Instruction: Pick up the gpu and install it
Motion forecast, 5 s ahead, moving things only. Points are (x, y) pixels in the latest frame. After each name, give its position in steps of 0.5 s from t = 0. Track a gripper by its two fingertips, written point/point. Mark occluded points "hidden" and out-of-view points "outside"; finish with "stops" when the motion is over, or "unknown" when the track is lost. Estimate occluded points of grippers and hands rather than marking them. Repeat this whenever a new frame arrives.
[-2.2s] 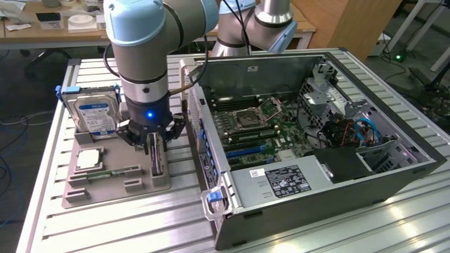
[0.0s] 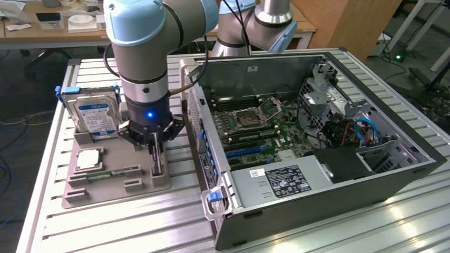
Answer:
graphics card: (155, 145) (155, 144) (154, 142) (154, 140) (154, 137) (153, 133) (152, 128) (151, 123) (150, 116) (149, 109) (148, 102)
gripper: (160, 150)/(152, 152) (160, 150)/(152, 152) (160, 149)/(152, 150) (159, 144)/(151, 145) (159, 140)/(150, 141) (158, 136)/(149, 137) (158, 131)/(148, 132) (157, 126)/(147, 127) (156, 119)/(146, 120) (155, 113)/(145, 115) (154, 105)/(143, 106)

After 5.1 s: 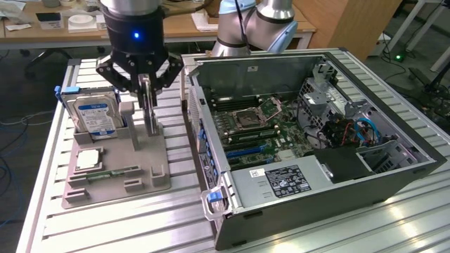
graphics card: (148, 100) (146, 90) (144, 80) (143, 73) (142, 68) (149, 68) (157, 67) (165, 66) (173, 66) (180, 66) (186, 65)
gripper: (153, 103)/(143, 104) (152, 94)/(141, 95) (150, 85)/(139, 85) (149, 76)/(138, 76) (149, 74)/(137, 75) (154, 74)/(143, 75) (163, 74)/(152, 74) (171, 73)/(160, 74) (178, 73)/(167, 73) (185, 72)/(174, 73) (192, 72)/(181, 73)

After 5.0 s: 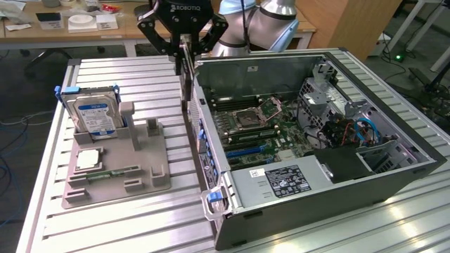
graphics card: (186, 65) (205, 65) (222, 64) (232, 64) (241, 64) (249, 64) (254, 64) (260, 64) (266, 63) (272, 63) (279, 63)
gripper: (192, 72)/(181, 73) (214, 71)/(204, 71) (223, 70)/(213, 71) (232, 70)/(223, 70) (240, 69)/(231, 70) (248, 69)/(239, 70) (253, 69)/(244, 69) (258, 68)/(250, 69) (265, 68)/(256, 69) (272, 67)/(264, 68) (279, 67)/(270, 68)

